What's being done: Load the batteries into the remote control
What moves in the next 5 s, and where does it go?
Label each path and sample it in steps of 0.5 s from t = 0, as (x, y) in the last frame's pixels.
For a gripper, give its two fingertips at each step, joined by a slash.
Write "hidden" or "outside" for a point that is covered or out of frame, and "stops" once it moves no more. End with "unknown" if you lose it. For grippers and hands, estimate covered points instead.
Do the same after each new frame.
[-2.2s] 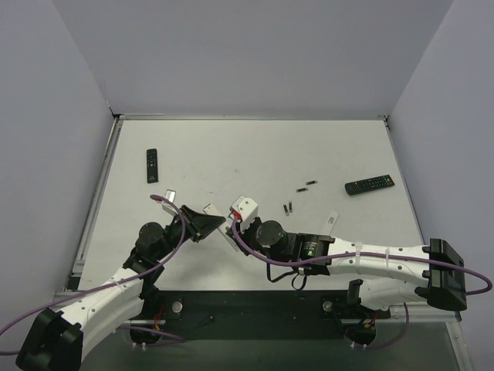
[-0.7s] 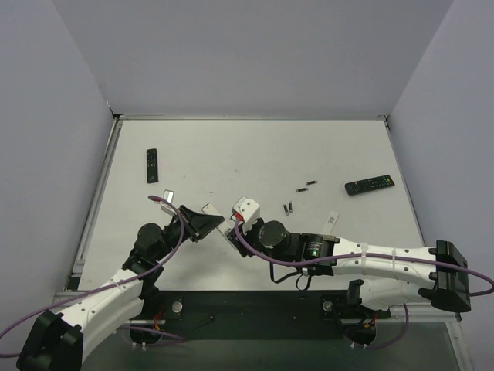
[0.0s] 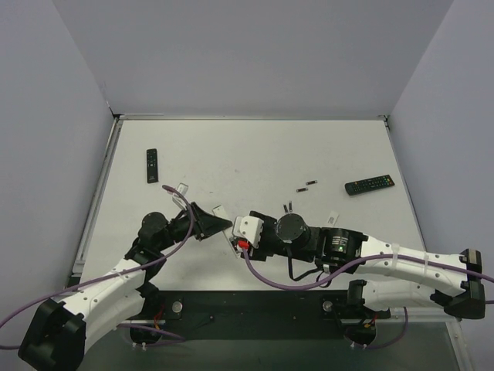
robot's left gripper: (230, 223)/(232, 222) (234, 224)/(235, 224) (235, 226)/(236, 225) (235, 226)/(236, 225) (235, 226)/(236, 226) (234, 226)/(236, 225) (232, 227)/(234, 227) (229, 221)/(231, 221) (220, 223)/(223, 222) (220, 223)/(222, 222) (218, 220)/(220, 218)
robot's right gripper: (239, 241)/(242, 226) (239, 246)/(238, 235) (232, 249)/(231, 241) (232, 248)/(231, 242) (231, 246)/(231, 243) (232, 245)/(232, 244) (230, 253)/(230, 253) (233, 245)/(233, 242) (265, 220)/(281, 212) (239, 240)/(253, 231) (219, 242)/(232, 231)

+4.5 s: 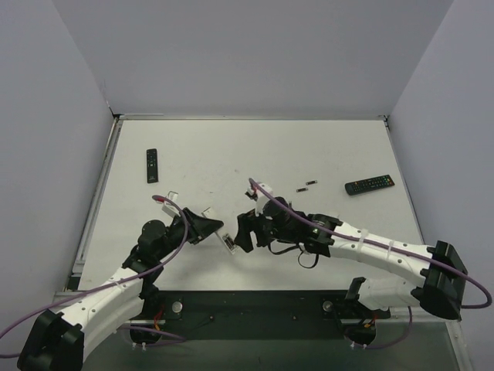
white remote control: (219, 231) (218, 229) (223, 228) (244, 232) (246, 243) (248, 254) stops
white battery cover: (330, 225) (330, 225) (330, 225) hidden hidden (324, 235) stops
robot's left gripper: (219, 223)/(222, 222) (218, 220)/(220, 218) (215, 220)/(221, 217) (196, 211)/(209, 209) (167, 200)/(187, 202) (160, 202)/(182, 205) (157, 202)/(179, 205) stops
robot's right gripper: (236, 241)/(251, 231) (220, 241)/(232, 231) (228, 239)/(231, 235) (253, 246)/(256, 242) (256, 259)/(257, 254) (260, 267)/(260, 251) (258, 234)/(277, 212) (321, 212)/(347, 225) (325, 224)/(342, 235) (322, 225)/(331, 231) (321, 227)/(328, 231)

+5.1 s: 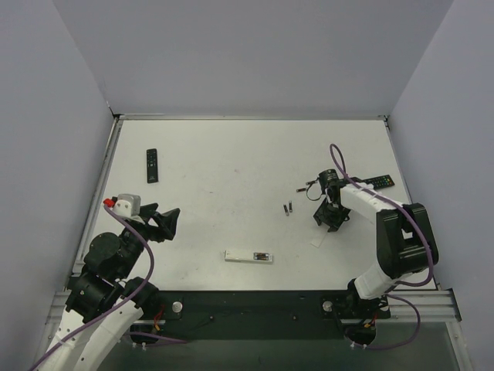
white battery cover: (322, 233) (317, 237) (304, 238) (282, 241) (259, 248) (257, 251) (260, 253) stops
robot's left gripper: (156, 205)/(179, 209) (157, 205)/(179, 209) (157, 205)/(180, 209) (148, 206)/(170, 208) (141, 209)/(164, 209) stops
robot's right gripper: (321, 227)/(327, 231) (318, 229)/(322, 231) (302, 229)/(307, 228) (265, 237)/(267, 232) (255, 252)/(255, 247) (248, 254)/(248, 249) (248, 257)/(248, 252) stops

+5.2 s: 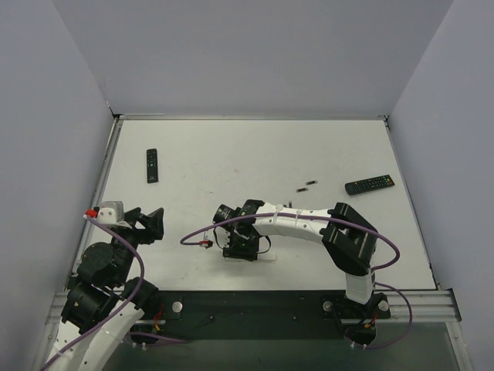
robot's left gripper: (139, 209)/(162, 208) (139, 209)/(162, 208) (154, 210)/(176, 210) (187, 229)/(206, 229) (206, 250)/(225, 251) (214, 253)/(231, 255) (220, 253)/(232, 255) (221, 254)/(231, 255) stops
robot's right gripper: (249, 260)/(250, 253) (248, 262)/(248, 250) (249, 249)/(255, 228) (276, 236)/(295, 228) (275, 246)/(291, 246) (271, 252)/(284, 252) (271, 254)/(280, 254) (271, 255)/(277, 255) (269, 254)/(274, 255) stops

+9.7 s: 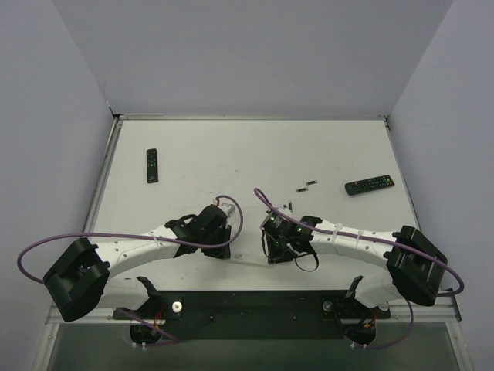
white remote control: (249, 258) (249, 258) (249, 258) (249, 258) (249, 257) (249, 257) (248, 258) (247, 260) (266, 254) (313, 237) (350, 224)
white battery cover: (259, 260) (259, 260) (259, 259) (259, 259) (259, 258) (259, 258) (258, 259) (257, 262) (274, 257) (314, 244) (347, 233)
robot's left gripper: (225, 255)/(230, 256) (225, 255)/(230, 256) (226, 256)/(231, 257) (217, 249)/(230, 250) (191, 222)/(215, 223) (149, 207)/(178, 204) (127, 211)/(157, 205) (127, 211)/(157, 205) (130, 210)/(159, 205) (132, 209)/(161, 204) (151, 208)/(180, 205)
robot's right gripper: (270, 263)/(272, 263) (270, 263)/(271, 263) (269, 262)/(271, 262) (261, 252)/(274, 249) (268, 234)/(293, 226) (287, 211)/(314, 207) (257, 255)/(273, 237) (241, 264)/(251, 246) (255, 261)/(258, 256) (322, 222)/(328, 223) (342, 231)/(348, 233)

